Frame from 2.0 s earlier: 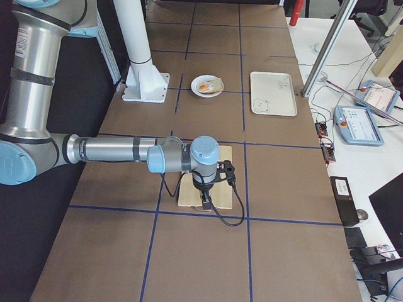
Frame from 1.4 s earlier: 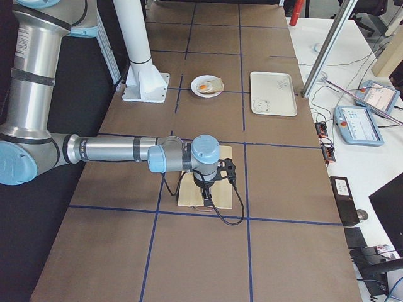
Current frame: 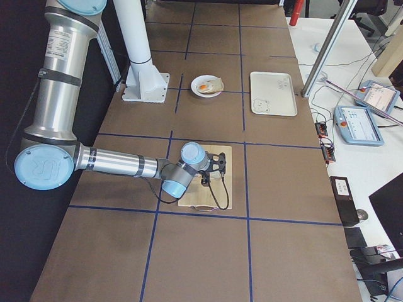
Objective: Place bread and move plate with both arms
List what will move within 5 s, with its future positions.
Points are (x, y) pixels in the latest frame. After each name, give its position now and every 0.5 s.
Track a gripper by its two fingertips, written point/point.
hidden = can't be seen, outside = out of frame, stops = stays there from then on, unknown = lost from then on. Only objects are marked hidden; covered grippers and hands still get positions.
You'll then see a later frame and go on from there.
top bread slice: (205, 174) (205, 173) (205, 171) (206, 166) (209, 156) (213, 136) (220, 105) (223, 80) (216, 78) (212, 81) hidden
robot's right gripper: (209, 165)/(209, 182) (207, 166)/(207, 182) (207, 169)/(207, 179) (207, 172)/(207, 174) (207, 162)/(207, 163) (222, 130)/(222, 131) (229, 94)/(229, 94) (218, 80)/(218, 80) (213, 79)/(213, 79) (210, 80)/(210, 81) (212, 81)/(213, 90)

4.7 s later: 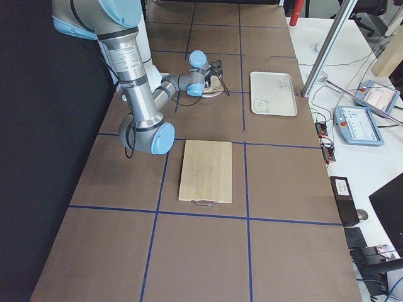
robot's left gripper: outside/(221, 2) outside/(222, 3) outside/(226, 3) outside/(231, 2) (236, 7)/(232, 12) (228, 31)/(226, 34) (216, 59)/(216, 59) (206, 74)/(207, 72) (206, 78)/(207, 77) (207, 81)/(207, 81) (207, 82)/(207, 82)
robot's right gripper: (210, 81)/(210, 84) (217, 84)/(218, 95) (234, 99)/(236, 113) (229, 129)/(237, 144) (201, 171)/(208, 190) (193, 180)/(199, 200) stops

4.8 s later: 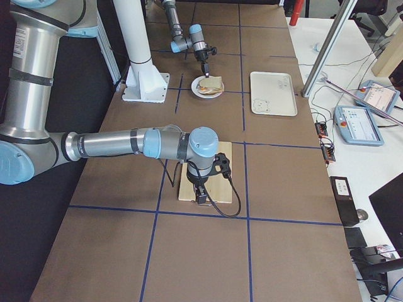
top bread slice: (211, 82) (228, 81) (246, 79) (264, 78) (271, 81) (276, 84) stops
white plate with egg toast: (207, 87) (225, 86) (243, 84) (260, 83) (268, 86) (273, 89) stops
robot's left gripper: (207, 82)/(207, 82) (207, 80)/(207, 79) (220, 73)/(221, 73) (251, 77)/(251, 77) (264, 81)/(265, 81) (262, 83)/(266, 80) (257, 76)/(265, 74) (249, 53)/(252, 57) (240, 17)/(236, 25) outside outside

